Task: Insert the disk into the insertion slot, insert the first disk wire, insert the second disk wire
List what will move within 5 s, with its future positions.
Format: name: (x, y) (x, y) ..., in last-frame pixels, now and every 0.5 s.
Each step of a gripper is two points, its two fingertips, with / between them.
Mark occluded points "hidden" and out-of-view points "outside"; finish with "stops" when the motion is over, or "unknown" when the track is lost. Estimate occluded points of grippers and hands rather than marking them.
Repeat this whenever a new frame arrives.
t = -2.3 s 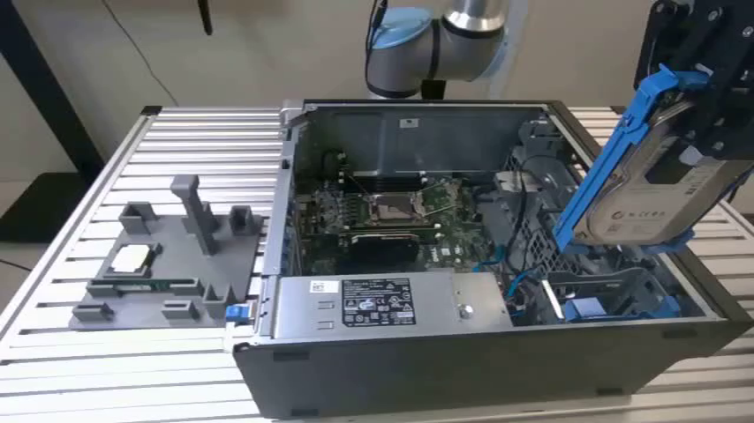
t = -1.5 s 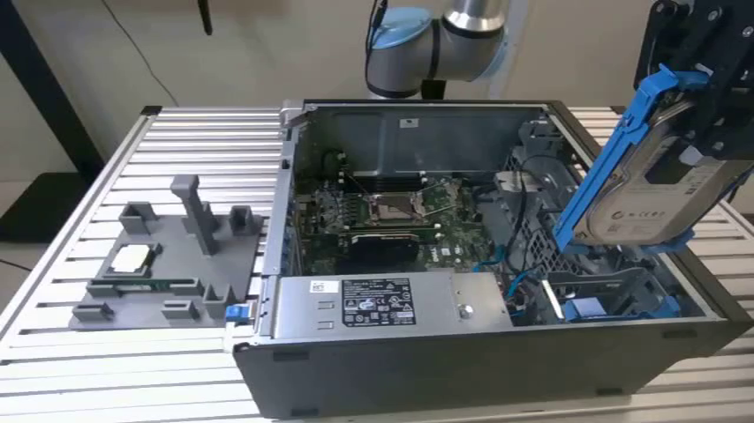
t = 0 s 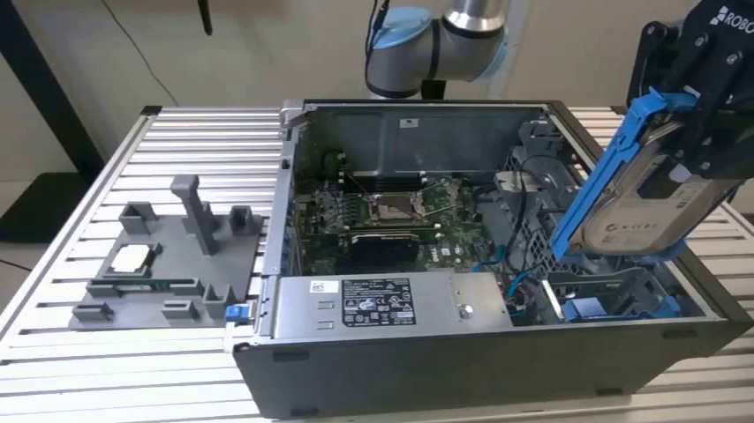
hard disk in blue caddy: (656, 183) (655, 187) (655, 190) (654, 191) (654, 192) (654, 193) (652, 195) (650, 202) (649, 209) (648, 216) (644, 223)
gripper: (633, 175)/(650, 195) (633, 181)/(650, 200) (633, 183)/(650, 202) (633, 184)/(650, 203) (632, 185)/(649, 205) (632, 186)/(649, 205) (631, 187)/(648, 206) (629, 193)/(645, 212) (631, 200)/(648, 220) (631, 208)/(647, 227) (626, 215)/(642, 235)

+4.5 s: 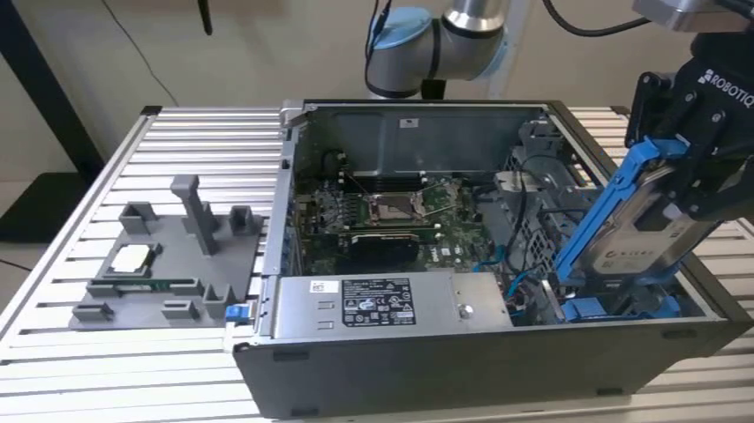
hard disk in blue caddy: (648, 216) (644, 223) (640, 228) (639, 230) (636, 234) (633, 240) (629, 246) (626, 251) (622, 260) stops
gripper: (631, 208)/(647, 227) (626, 215)/(642, 235) (625, 220)/(640, 240) (624, 223)/(639, 243) (622, 227)/(636, 246) (617, 233)/(631, 252) (613, 239)/(626, 259) (609, 245)/(622, 265) stops

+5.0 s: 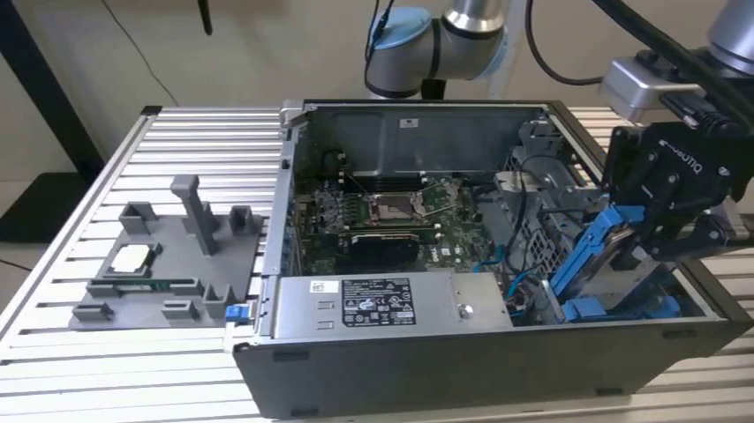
hard disk in blue caddy: (621, 262) (620, 260) (619, 258) (618, 257) (618, 256) (617, 255) (617, 254) (616, 254) (614, 259) (608, 273) (602, 287)
gripper: (605, 241)/(623, 267) (605, 242)/(618, 261) (605, 241)/(617, 260) (603, 239)/(615, 257) stops

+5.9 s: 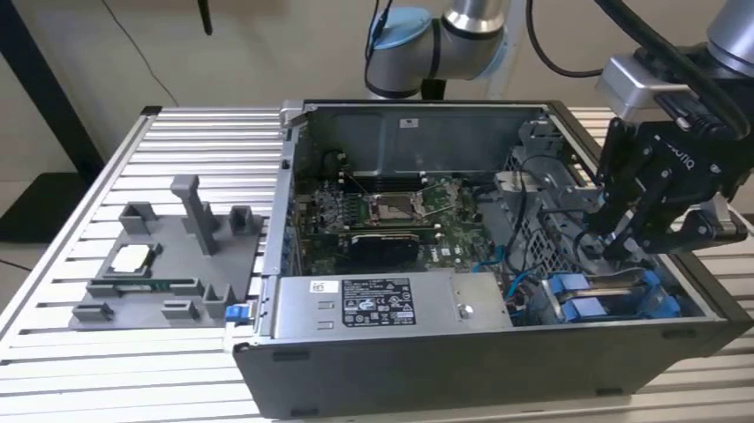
gripper: (597, 227)/(616, 258) (603, 222)/(619, 247) (602, 213)/(617, 237) (595, 202)/(609, 226) (592, 201)/(606, 225) (588, 201)/(602, 225) (590, 207)/(597, 219) stops

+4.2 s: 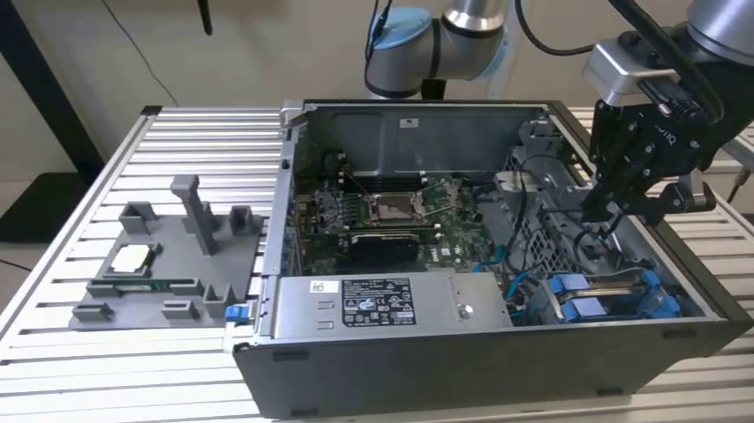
gripper: (592, 210)/(596, 217) (592, 210)/(596, 217) (593, 212)/(597, 219) (595, 216)/(599, 224) (598, 223)/(602, 230) (600, 228)/(605, 235) stops

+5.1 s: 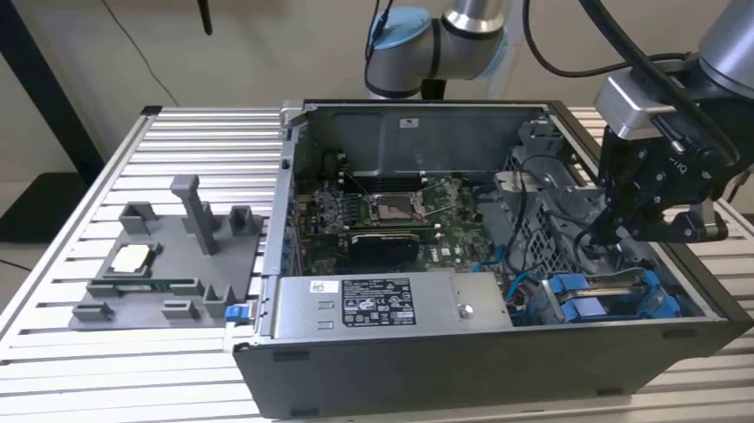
black disk cable: (574, 221) (574, 223) (577, 225) (581, 226) (582, 227) (584, 228) stops
gripper: (601, 232)/(605, 240) (600, 235)/(605, 243) (606, 242)/(611, 249) (615, 249)/(621, 257) (619, 255)/(624, 263) (622, 260)/(627, 268) (624, 263)/(629, 271) stops

